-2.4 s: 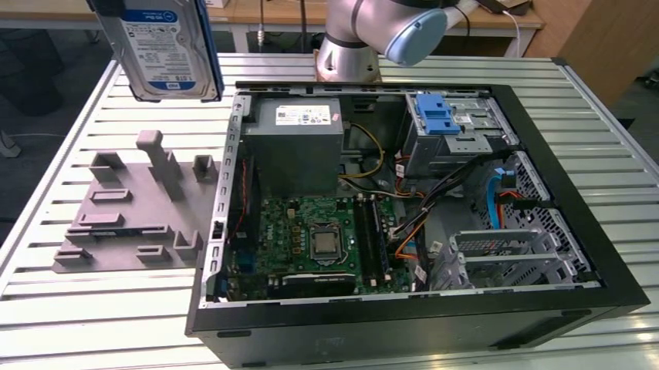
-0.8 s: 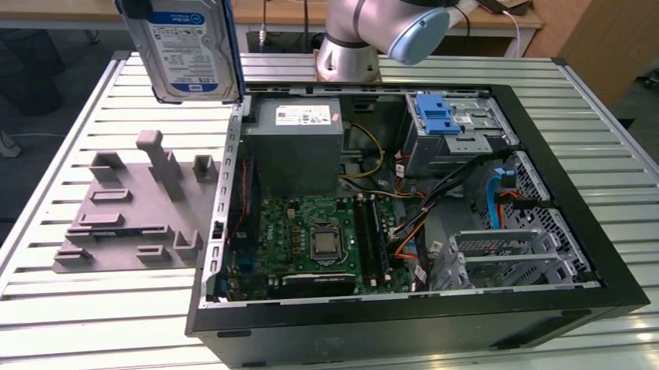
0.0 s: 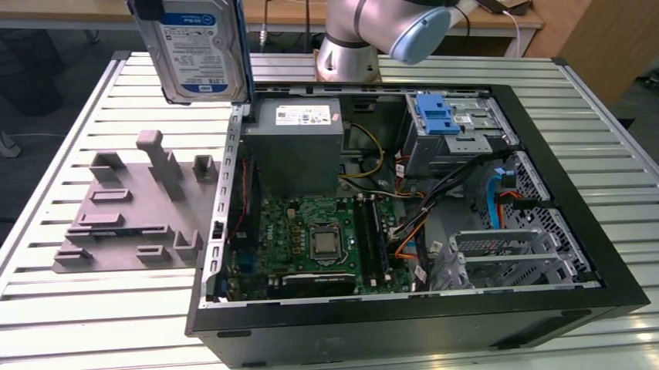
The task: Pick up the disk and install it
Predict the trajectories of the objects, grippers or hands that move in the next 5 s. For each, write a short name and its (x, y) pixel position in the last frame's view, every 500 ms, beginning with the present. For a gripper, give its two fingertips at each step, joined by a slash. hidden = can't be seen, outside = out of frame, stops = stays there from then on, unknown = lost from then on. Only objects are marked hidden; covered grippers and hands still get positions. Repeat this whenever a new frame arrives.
hard disk in blue caddy: (200, 43) (207, 43) (213, 43) (219, 43) (224, 43) (230, 43) (237, 44) (243, 44) (249, 44) stops
gripper: (163, 7)/(157, 19) (171, 7)/(165, 19) (178, 8)/(172, 20) (184, 8)/(179, 20) (190, 8)/(185, 21) (196, 9)/(191, 21) (203, 9)/(198, 22) (210, 10)/(206, 22) (217, 10)/(213, 22) stops

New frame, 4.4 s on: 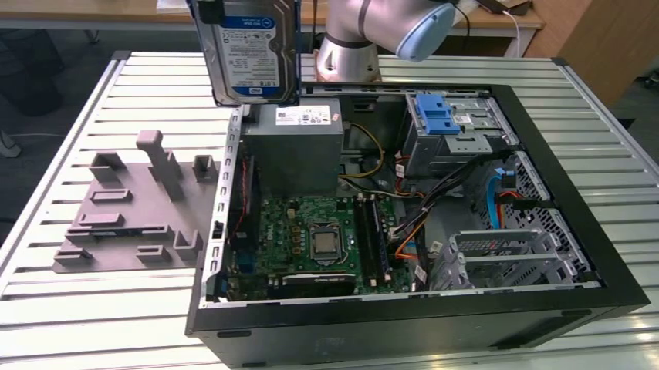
hard disk in blue caddy: (252, 44) (252, 44) (252, 45) (251, 47) (254, 48) (257, 49) (263, 49) (268, 50) (273, 50) (278, 50) (283, 50)
gripper: (221, 10)/(217, 23) (221, 10)/(217, 23) (221, 11)/(217, 23) (221, 13)/(217, 25) (221, 14)/(218, 27) (226, 15)/(223, 27) (232, 15)/(228, 28) (239, 15)/(236, 28) (246, 16)/(243, 29) (251, 16)/(249, 29) (254, 17)/(252, 29)

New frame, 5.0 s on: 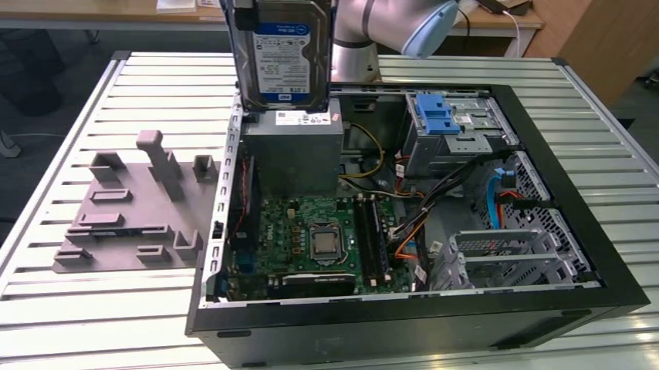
hard disk in blue caddy: (283, 50) (285, 52) (287, 53) (289, 55) (290, 55) (290, 55) (290, 55) (290, 55) (292, 55) (296, 55) (301, 55)
gripper: (254, 17)/(252, 29) (255, 19)/(253, 32) (256, 21)/(254, 34) (259, 22)/(256, 35) (261, 22)/(259, 36) (261, 22)/(259, 35) (261, 22)/(259, 35) (261, 22)/(259, 36) (262, 22)/(260, 35) (267, 22)/(265, 36) (271, 22)/(269, 36)

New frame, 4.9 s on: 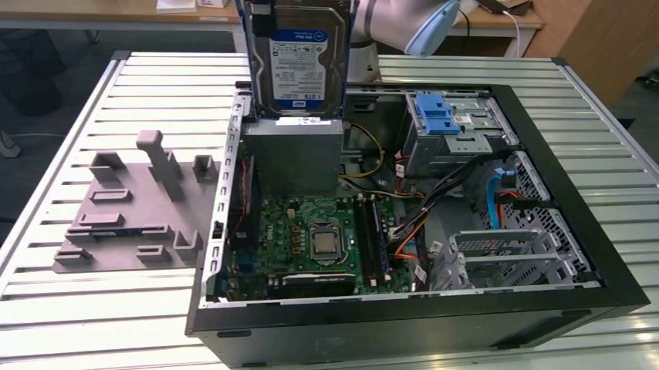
hard disk in blue caddy: (300, 55) (304, 55) (309, 55) (313, 55) (316, 55) (320, 55) (323, 55) (327, 55) (330, 55) stops
gripper: (270, 22)/(268, 36) (274, 22)/(273, 36) (279, 23)/(278, 36) (283, 23)/(282, 36) (287, 23)/(287, 36) (291, 23)/(291, 36) (295, 23)/(294, 36) (298, 23)/(298, 36) (302, 23)/(301, 36) (305, 23)/(305, 36) (307, 23)/(307, 36)

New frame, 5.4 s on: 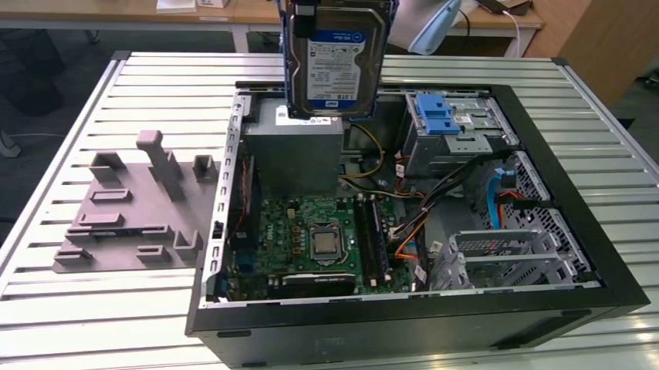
hard disk in blue caddy: (336, 55) (339, 57) (341, 59) (344, 61) (349, 63) (353, 65) (358, 66) (362, 68) (366, 70) (370, 72) (375, 74)
gripper: (307, 23)/(307, 37) (308, 26)/(308, 39) (310, 28)/(310, 42) (316, 29)/(316, 42) (323, 29)/(324, 43) (326, 32)/(326, 46) (329, 34)/(329, 48) (336, 35)/(337, 49) (343, 36)/(344, 50) (346, 39)/(347, 54) (348, 42)/(349, 57)

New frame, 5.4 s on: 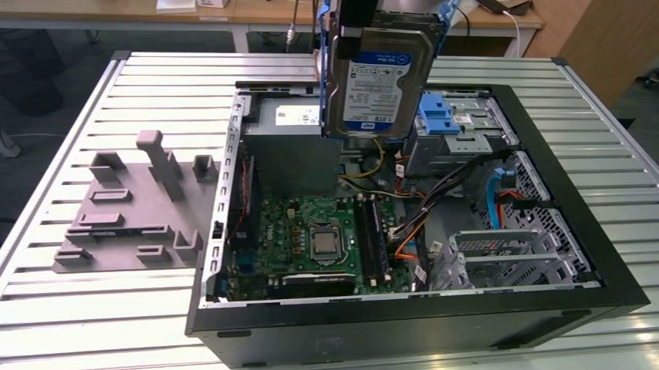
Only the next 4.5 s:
hard disk in blue caddy: (378, 76) (378, 76) (378, 76) (379, 77) (380, 81) (381, 85) (382, 90) (383, 94) (385, 99) (386, 104)
gripper: (348, 42)/(349, 57) (348, 42)/(349, 57) (348, 43)/(349, 57) (348, 44)/(349, 59) (349, 47)/(350, 62) (350, 50)/(351, 66) (350, 55)/(352, 71) (351, 60)/(353, 76) (353, 65)/(354, 83) (354, 71)/(355, 89)

